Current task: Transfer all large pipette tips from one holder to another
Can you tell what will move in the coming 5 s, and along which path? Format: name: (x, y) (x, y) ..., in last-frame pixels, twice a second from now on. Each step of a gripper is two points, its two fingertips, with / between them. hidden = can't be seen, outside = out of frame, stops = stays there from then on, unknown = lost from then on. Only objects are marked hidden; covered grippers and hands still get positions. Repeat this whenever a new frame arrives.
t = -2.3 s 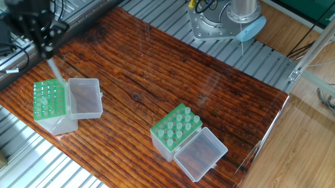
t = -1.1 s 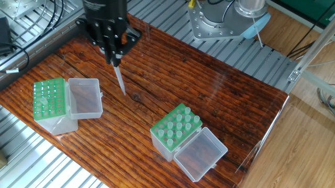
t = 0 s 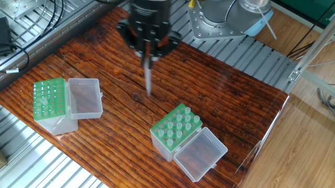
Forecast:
large clear pipette tip: (148, 78) (161, 84) (177, 91) (178, 94) (181, 94) (181, 95) (181, 100) (181, 105) (179, 111) stops
gripper: (148, 62)/(148, 62) (174, 71)/(173, 71) (180, 78)/(180, 77) (182, 79)/(182, 79) (184, 79)/(183, 79) (185, 81)/(182, 80) (189, 83)/(179, 80) (192, 84)/(180, 79) (181, 82)/(174, 80) (142, 79)/(135, 77) (112, 74)/(104, 73)

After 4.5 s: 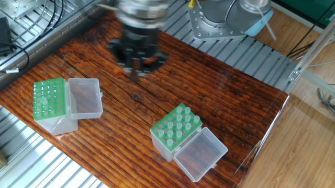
gripper: (143, 79)/(136, 77) (112, 74)/(104, 73) (112, 71)/(107, 70) (95, 79)/(86, 77) (70, 89)/(60, 87) (73, 89)/(63, 87) (95, 88)/(86, 85) (100, 86)/(91, 84) (88, 84)/(79, 82) (81, 81)/(71, 80) (79, 81)/(70, 80)

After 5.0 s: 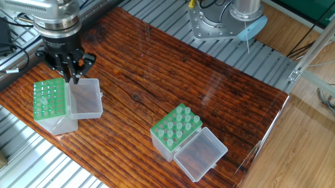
gripper: (79, 81)/(70, 80) (73, 81)/(64, 79) (58, 87)/(48, 86) (53, 88)/(43, 87) (56, 87)/(48, 85) (56, 88)/(47, 86) (54, 91)/(43, 90) (51, 93)/(40, 93) (51, 101)/(37, 101) stops

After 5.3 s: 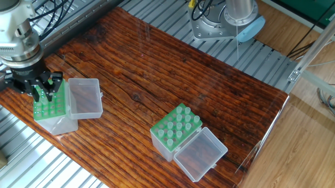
large clear pipette tip: (45, 102) (45, 103) (44, 103) (44, 103) (45, 98) (47, 93) (51, 88) (56, 83) (59, 80) (57, 83) (54, 86)
green-topped pipette tip holder with clear lid: (65, 104) (65, 104) (65, 104) (65, 103) (65, 103) (66, 103) (71, 99) (75, 95) (78, 94) (77, 96) (75, 99)
gripper: (52, 99)/(39, 99) (52, 100)/(39, 101) (50, 102)/(40, 102) (47, 102)/(43, 102) (46, 98)/(44, 98) (46, 88)/(45, 88) (48, 76)/(47, 76) (53, 71)/(52, 72) (54, 70)/(53, 70) (50, 72)/(50, 72) (41, 78)/(41, 78)

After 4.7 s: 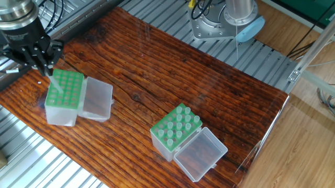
large clear pipette tip: (56, 85) (52, 88) (43, 93) (36, 97) (44, 92) (49, 88) (51, 80) (53, 65) (58, 64) (65, 63) (73, 68)
green-topped pipette tip holder with clear lid: (76, 98) (72, 102) (59, 116) (49, 126) (62, 109) (74, 100) (78, 108) (73, 106) (73, 104) (73, 102) (73, 100)
gripper: (49, 73)/(49, 73) (40, 80)/(39, 80) (31, 85)/(31, 85) (33, 84)/(32, 84) (40, 79)/(40, 79) (44, 76)/(44, 76) (45, 68)/(44, 68) (46, 55)/(46, 55) (47, 42)/(47, 42) (50, 37)/(50, 37) (68, 52)/(67, 52)

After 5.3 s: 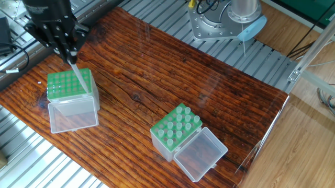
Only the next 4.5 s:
large clear pipette tip: (79, 76) (90, 87) (100, 96) (107, 99) (120, 94) (138, 92) (154, 92) (162, 96) (166, 101) (167, 102)
gripper: (73, 59)/(73, 59) (75, 66)/(74, 66) (98, 78)/(97, 78) (105, 82)/(104, 82) (117, 80)/(117, 80) (144, 73)/(143, 73) (154, 74)/(154, 74) (166, 78)/(165, 78) (170, 84)/(170, 84) (172, 86)/(172, 86)

